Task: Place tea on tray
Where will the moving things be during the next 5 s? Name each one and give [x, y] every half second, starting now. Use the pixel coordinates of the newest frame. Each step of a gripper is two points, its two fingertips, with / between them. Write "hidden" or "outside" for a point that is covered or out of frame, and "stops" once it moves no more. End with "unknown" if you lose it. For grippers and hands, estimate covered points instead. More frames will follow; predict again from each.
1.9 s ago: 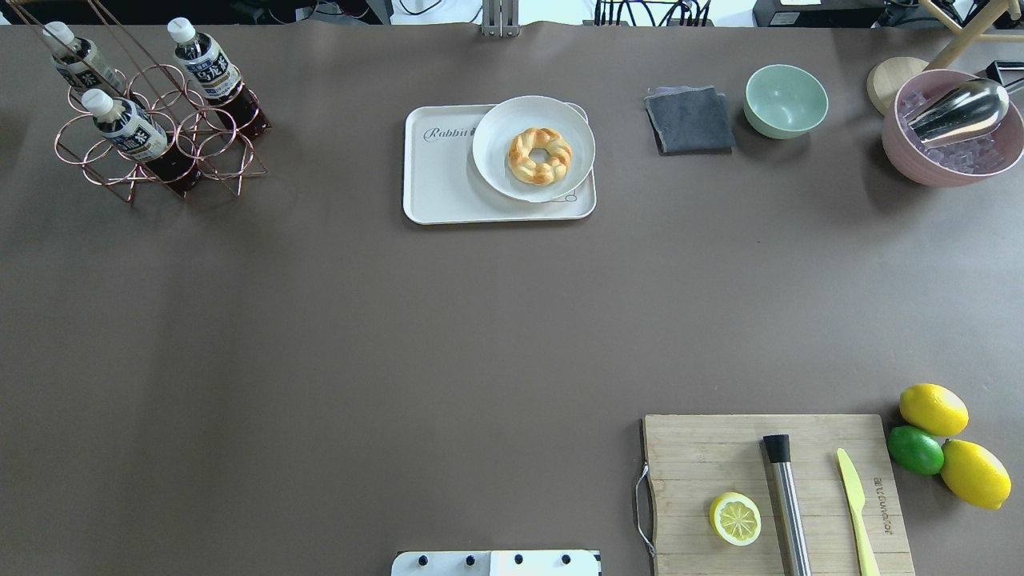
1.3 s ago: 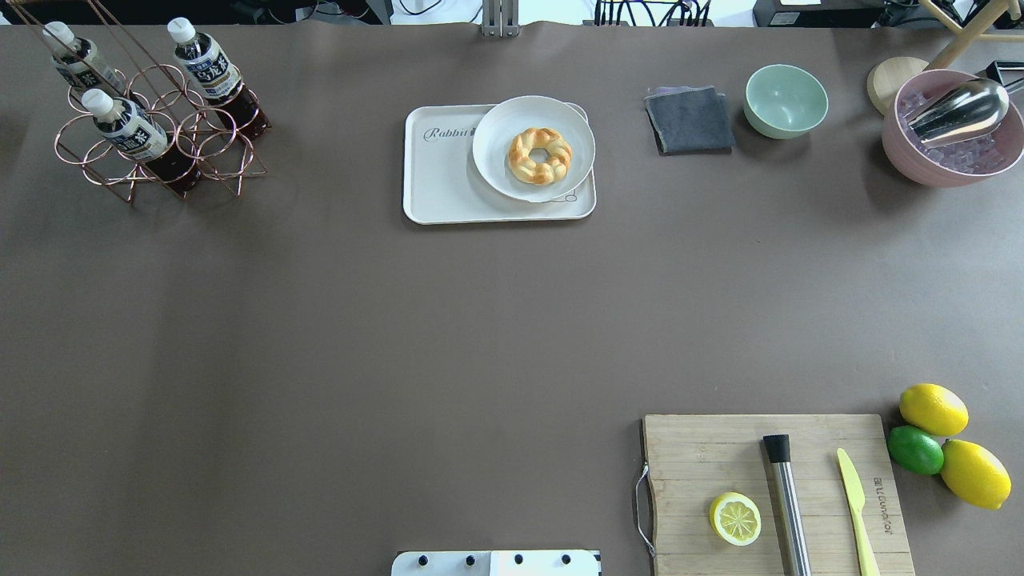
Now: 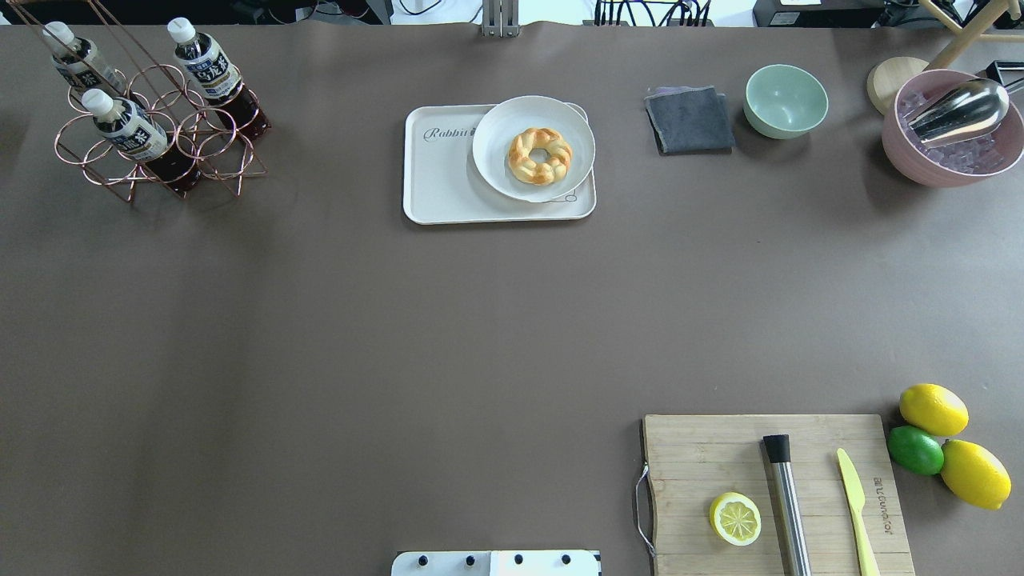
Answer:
dark tea bottle with white cap: [144, 142] [144, 142] [144, 142] [144, 142] [144, 142] [144, 142] [144, 142] [145, 143] [146, 143] [141, 137] [129, 126]
robot's left gripper: outside outside outside outside outside outside/[54, 104] [62, 97]/[126, 100] [79, 99]/[138, 103] [79, 103]/[132, 108] [96, 102]/[118, 104] [68, 82]/[90, 83]

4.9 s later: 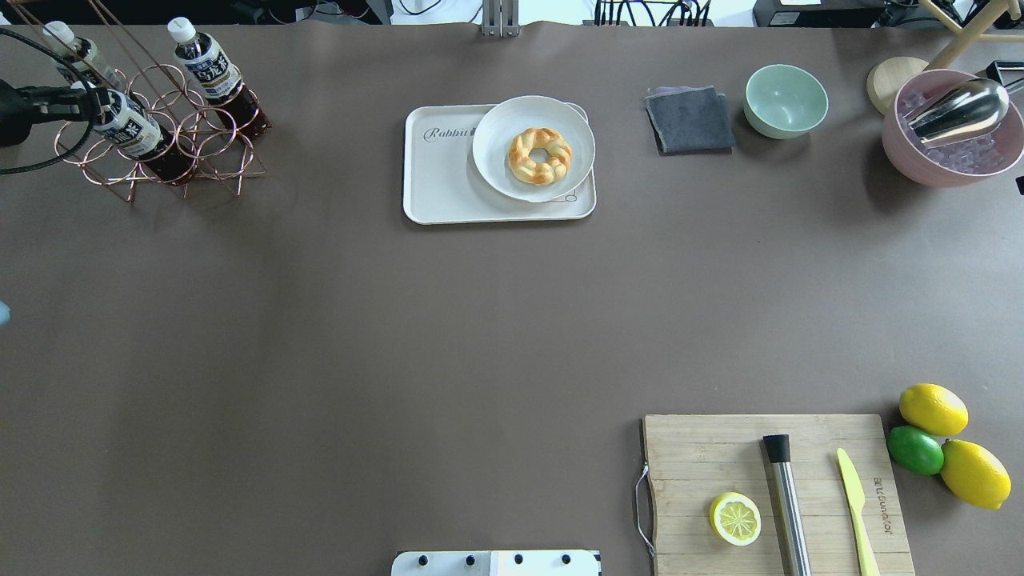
dark tea bottle with white cap: [138, 133] [109, 108] [80, 84] [154, 98] [306, 142] [439, 214] [478, 227] [480, 234] [477, 241] [473, 243] [467, 243]
robot's left gripper: [82, 93]/[104, 95] [44, 54]/[67, 55] outside outside [256, 59]/[285, 65] [425, 164]/[452, 171] [467, 185]/[492, 191] [464, 195]/[488, 201] [461, 206]/[486, 213] stops
robot's right gripper: outside outside outside outside outside [1010, 175]/outside stops

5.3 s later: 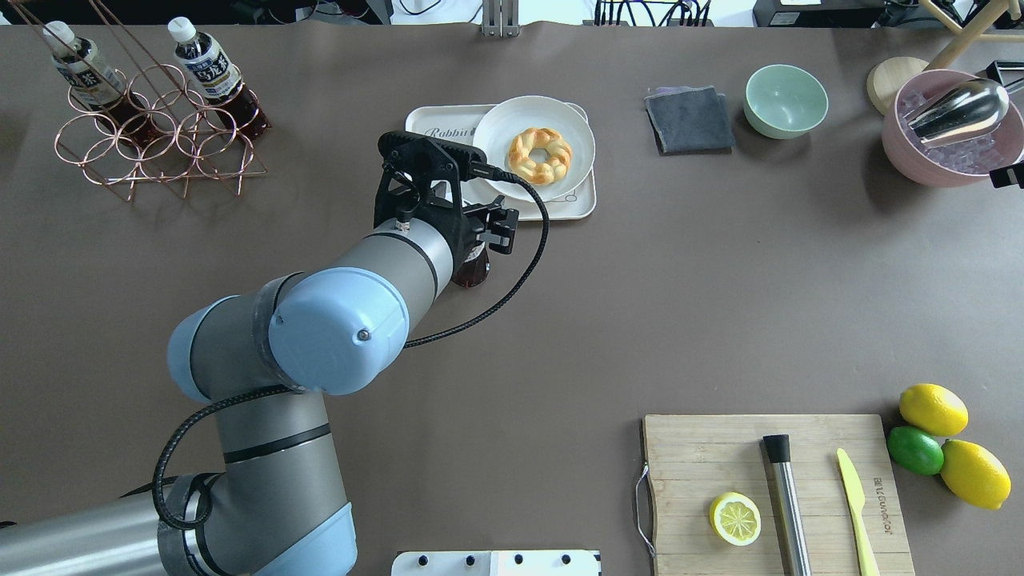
robot's left gripper: [445, 189]/[498, 202] [394, 156]/[466, 171] [287, 142]/[356, 152] [192, 177]/[260, 194] [116, 211]/[178, 235] [84, 228]/[141, 255] stops
robot's right gripper: [1004, 173]/outside [962, 153]/[1018, 132] [776, 115]/[830, 97] [597, 159]/[655, 128] [476, 202]/[544, 171] [426, 229]/[498, 201] [424, 221]/[491, 199] [430, 216]/[488, 196] [422, 202]/[474, 184] [427, 200]/[475, 183] [437, 195]/[462, 185]

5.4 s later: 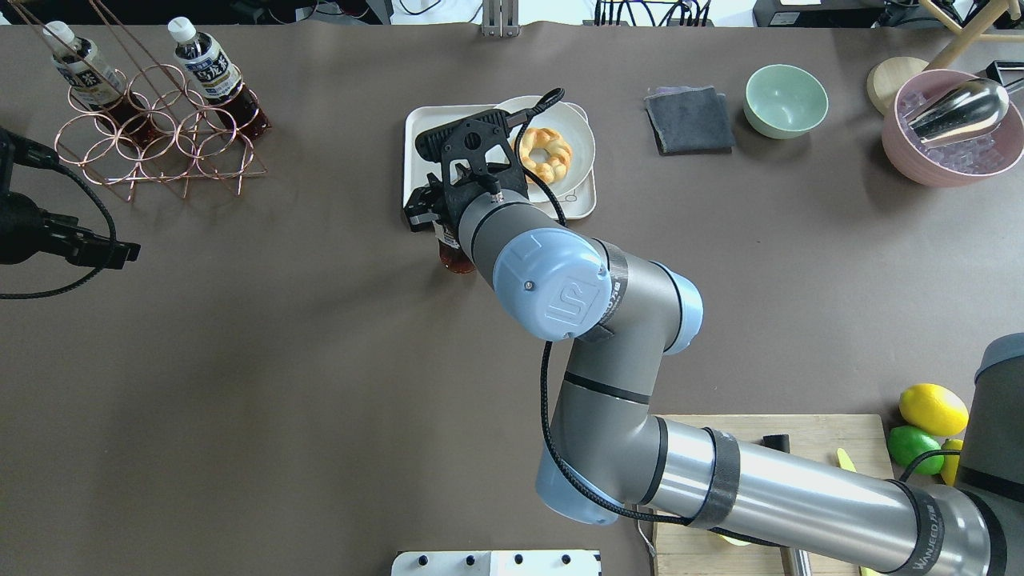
dark tea bottle with white cap: [451, 224] [452, 168] [441, 145] [435, 131] [439, 133] stops
robot's left gripper: [78, 226]/[135, 252] [74, 224]/[132, 250] [56, 221]/[113, 244] [54, 219]/[111, 242] [57, 217]/[113, 241] [55, 215]/[112, 238] outside outside outside outside outside
robot's right gripper: [431, 176]/[454, 167] [426, 98]/[451, 91] [400, 59]/[424, 53] [406, 72]/[429, 66] [410, 76]/[432, 70] [393, 78]/[448, 66] [468, 85]/[530, 76] [679, 110]/[742, 114] [912, 168]/[979, 165] [1022, 244]/outside outside

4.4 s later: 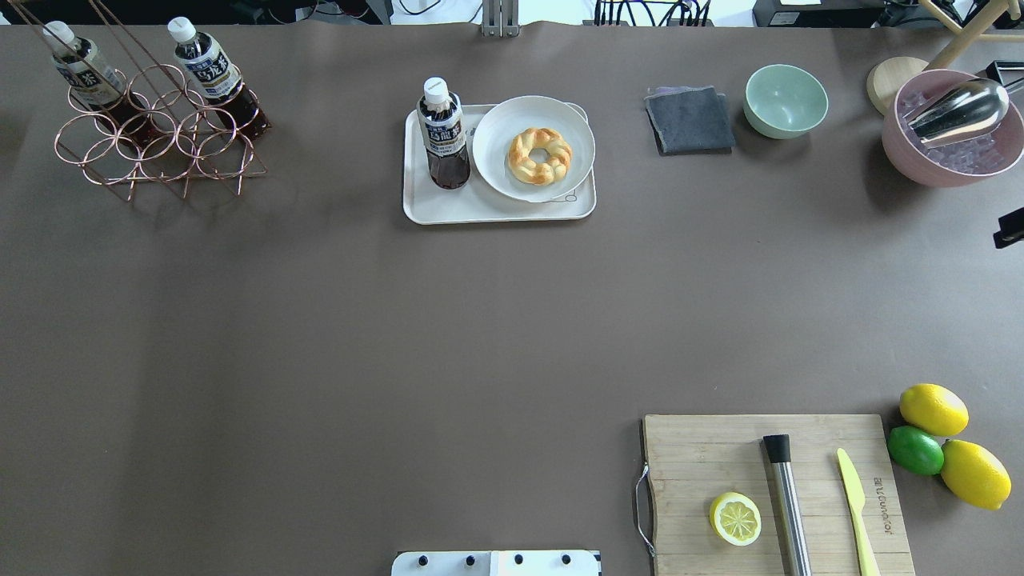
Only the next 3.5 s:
robot's right gripper: [1010, 240]/outside outside outside outside outside stops

